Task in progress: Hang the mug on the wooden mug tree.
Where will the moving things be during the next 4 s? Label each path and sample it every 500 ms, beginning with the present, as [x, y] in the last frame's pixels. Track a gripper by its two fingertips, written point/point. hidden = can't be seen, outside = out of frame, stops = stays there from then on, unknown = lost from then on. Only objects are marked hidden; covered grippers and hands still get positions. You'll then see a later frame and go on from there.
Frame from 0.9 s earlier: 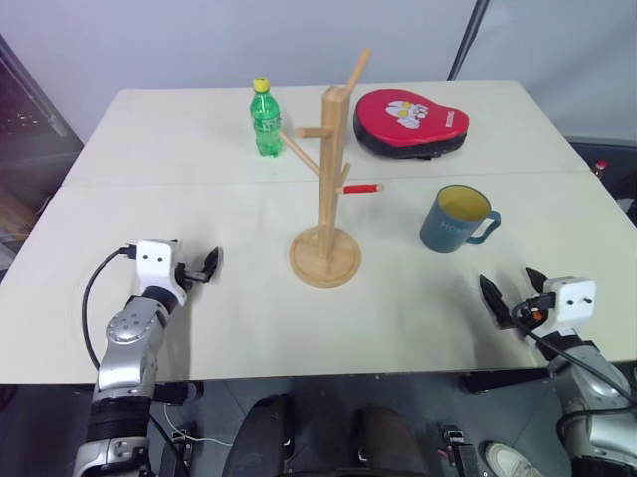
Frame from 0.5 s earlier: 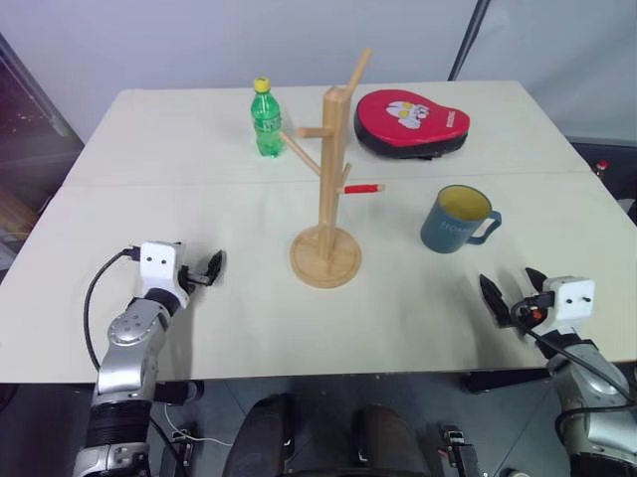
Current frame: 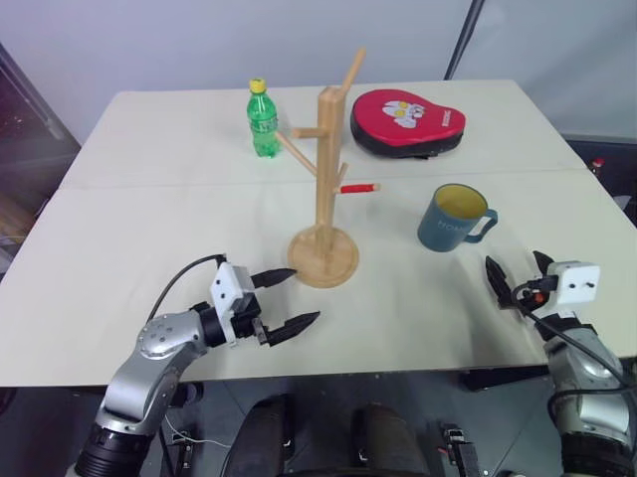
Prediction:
blue mug with yellow interior: [454, 218] [454, 218] [454, 218] [447, 214] [428, 232] [389, 246] [368, 232] [359, 230] [347, 232]
left gripper: [297, 271]/[320, 312] [317, 275]/[336, 323] [320, 268]/[340, 316] [319, 268]/[340, 315] [305, 258]/[329, 303] [287, 246]/[311, 287] [277, 232]/[300, 275] stops
right gripper: [487, 256]/[533, 250] [469, 237]/[515, 231] [464, 230]/[509, 224] [467, 221]/[484, 217] [453, 221]/[459, 216] [416, 218]/[421, 210] [394, 196]/[397, 187] [377, 194]/[381, 177] [352, 196]/[358, 167]

